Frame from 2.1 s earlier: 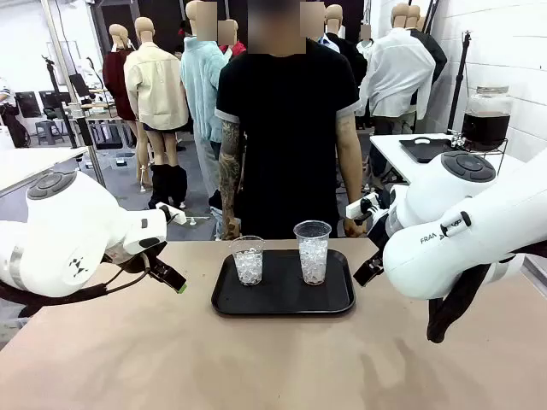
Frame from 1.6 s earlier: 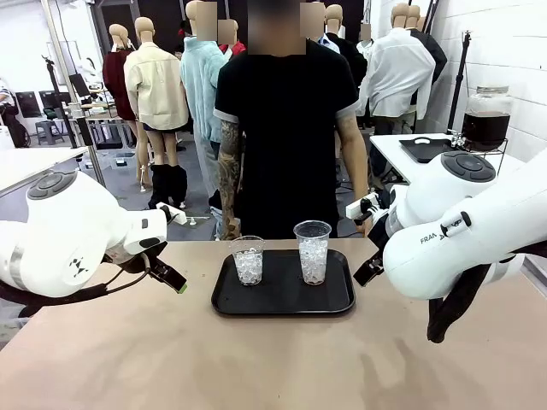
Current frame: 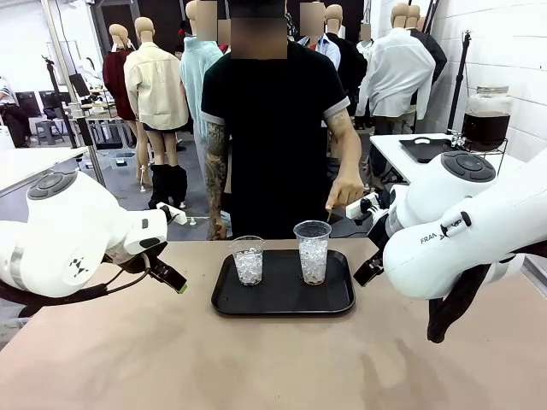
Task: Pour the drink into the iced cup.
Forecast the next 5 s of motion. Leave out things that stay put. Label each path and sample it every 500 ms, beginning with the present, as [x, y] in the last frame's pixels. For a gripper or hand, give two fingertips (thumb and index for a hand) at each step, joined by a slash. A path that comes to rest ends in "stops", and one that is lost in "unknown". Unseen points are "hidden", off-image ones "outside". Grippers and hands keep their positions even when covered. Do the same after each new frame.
hand on the left: [226, 239]/[219, 247] [222, 239]/[215, 247] [233, 239]/[227, 247] stops
hand on the right: [337, 202]/[328, 221] [335, 202]/[327, 221] [338, 200]/[328, 206] [340, 198]/[330, 204] [341, 198]/[331, 205] [340, 198]/[330, 204] [339, 198]/[329, 205] [338, 198]/[328, 206] stops
robot's right gripper: [387, 263]/[359, 282] [387, 263]/[359, 282] [390, 249]/[369, 272] [397, 231]/[398, 252] [389, 231]/[395, 250] [378, 237]/[387, 256] [345, 249]/[353, 265] [333, 247]/[337, 262] [323, 249]/[327, 264] [316, 252]/[322, 268] [311, 254]/[318, 270]

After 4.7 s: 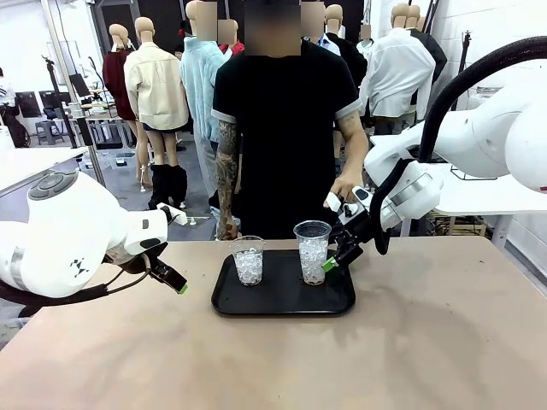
tall clear plastic cup with ice: [313, 252] [313, 252] [313, 252] [311, 251] [311, 250] [311, 250] [317, 237] [335, 202] [339, 190] stops
hand on the right: [336, 198]/[325, 206] [335, 199]/[324, 207] [335, 199]/[324, 207] [335, 199]/[324, 208] [334, 199]/[323, 208] [334, 199]/[322, 208] [334, 200]/[323, 208] [334, 198]/[333, 210] [319, 207]/[344, 233] [317, 213]/[335, 232] [322, 216]/[328, 227]
robot's right gripper: [315, 252]/[321, 268] [309, 255]/[316, 272] [306, 257]/[313, 274] [304, 259]/[308, 272] [303, 260]/[308, 272] [303, 260]/[308, 272] [309, 250]/[313, 261] [329, 209]/[331, 220] [333, 201]/[334, 211] stops

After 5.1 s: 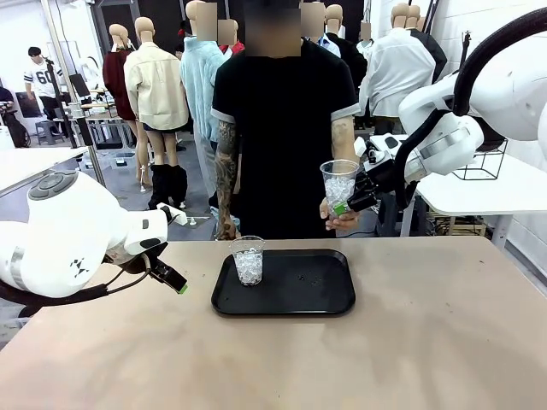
tall clear plastic cup with ice: [339, 190] [339, 190] [339, 187] [337, 176] [336, 169] [328, 167] [328, 164] [358, 147] [398, 141] [419, 147] [435, 156]
hand on the left: [239, 237]/[230, 247] [239, 237]/[230, 247] [238, 237]/[229, 247] [231, 238]/[223, 247] [227, 239]/[220, 247] [220, 238]/[211, 246] [228, 239]/[219, 247] [326, 169]/[328, 181] [404, 135]/[407, 141] [437, 127]/[441, 132] [462, 121]/[466, 128]
hand on the right: [323, 216]/[327, 225] [323, 216]/[327, 225] [323, 213]/[327, 222] [323, 201]/[327, 209] [324, 194]/[328, 201] [316, 190]/[321, 199] [315, 186]/[320, 193] [345, 164]/[357, 173] [386, 155]/[401, 162] [410, 152]/[423, 158] [430, 151]/[438, 154]
robot's right gripper: [333, 201]/[334, 211] [333, 201]/[334, 211] [351, 196]/[353, 211] [419, 210]/[408, 222] [511, 241]/[474, 240] outside/[508, 247] stops

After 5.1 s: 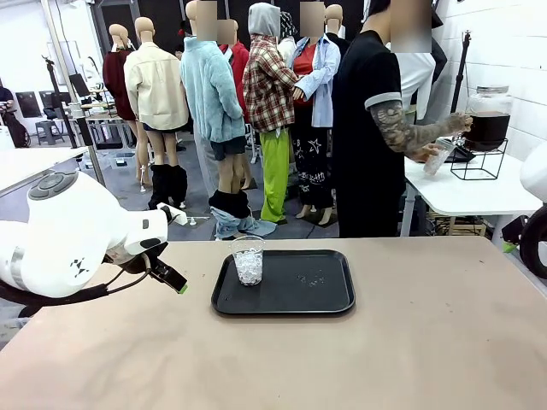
hand on the right: [434, 150]/[441, 153] [438, 151]/[447, 150] stops

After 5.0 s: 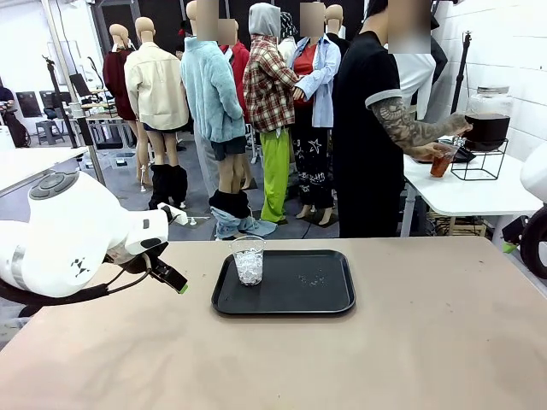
tall clear plastic cup with ice: [443, 159] [437, 158] [431, 156] [428, 141] [428, 134] stops
hand on the left: [464, 127]/[472, 127] [467, 119]/[472, 122] [462, 122]/[467, 127] [432, 159]/[433, 167] [398, 194]/[397, 206] [353, 210]/[344, 219] [294, 223]/[286, 231] [254, 233]/[247, 240] [244, 236]/[237, 243] [238, 237]/[229, 243] [242, 234]/[234, 239]
hand on the right: [443, 154]/[450, 149] [437, 154]/[444, 151] [430, 153]/[437, 149] [424, 133]/[430, 134] [431, 131]/[430, 126] [402, 138]/[406, 132] [377, 191]/[385, 197] [370, 219]/[381, 222] [350, 236]/[356, 242] [359, 236]/[367, 241] [357, 235]/[364, 241]

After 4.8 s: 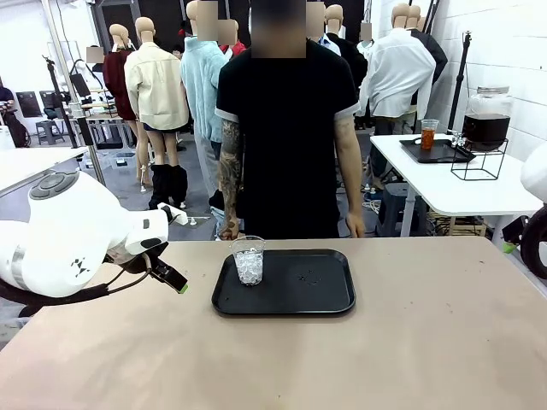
hand on the left: [237, 235]/[229, 240] [250, 232]/[242, 237] [247, 231]/[238, 236] [237, 209]/[229, 216] [234, 195]/[230, 208] [234, 196]/[234, 213] [235, 193]/[234, 210] [238, 187]/[235, 203] stops
hand on the right: [354, 235]/[361, 241] [361, 236]/[368, 241] [368, 237]/[375, 244] [361, 237]/[369, 244] [347, 235]/[355, 242] [342, 235]/[349, 241] [350, 236]/[357, 242] stops
robot's left gripper: [185, 291]/[159, 275] [185, 291]/[159, 275] [185, 291]/[159, 275] [185, 291]/[159, 275] [185, 291]/[159, 275] [185, 291]/[159, 275] [185, 291]/[159, 275] [185, 281]/[165, 261] [167, 258]/[165, 239] [180, 255]/[177, 240] [191, 258]/[191, 242]

